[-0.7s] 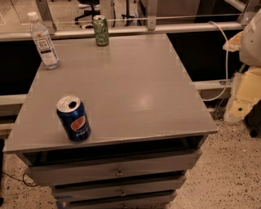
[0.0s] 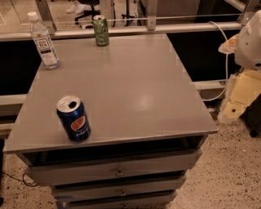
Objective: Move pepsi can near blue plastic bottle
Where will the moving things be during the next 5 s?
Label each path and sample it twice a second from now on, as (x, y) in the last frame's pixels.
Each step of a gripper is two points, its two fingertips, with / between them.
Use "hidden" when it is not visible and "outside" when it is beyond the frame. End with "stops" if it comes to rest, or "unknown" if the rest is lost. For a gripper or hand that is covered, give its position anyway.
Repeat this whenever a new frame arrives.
blue Pepsi can: (74, 119) (74, 119) (74, 119) (74, 119) (74, 119) (74, 119) (73, 120) (81, 113) (99, 96) (115, 83) (110, 77)
robot gripper with yellow fingers: (223, 120)/(219, 49) (183, 114)/(186, 52) (143, 108)/(152, 55) (115, 123)/(127, 67) (88, 138)/(101, 79) (73, 140)/(87, 87) (62, 136)/(74, 101) (72, 123)/(82, 96) (92, 103)/(101, 81) (108, 88)/(117, 68) (103, 82)/(112, 62)

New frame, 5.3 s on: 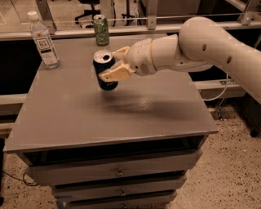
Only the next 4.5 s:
blue Pepsi can: (106, 70) (103, 55) (95, 50) (84, 50) (72, 50) (69, 51) (65, 52) stops
robot gripper with yellow fingers: (99, 76)/(108, 55) (97, 60)/(106, 42) (89, 54)/(97, 37) (78, 53)/(86, 38) (66, 51)/(75, 38) (63, 52)/(71, 39) (59, 53)/(68, 40) (60, 57)/(70, 39) (64, 65)/(76, 35) (76, 56)/(92, 21)

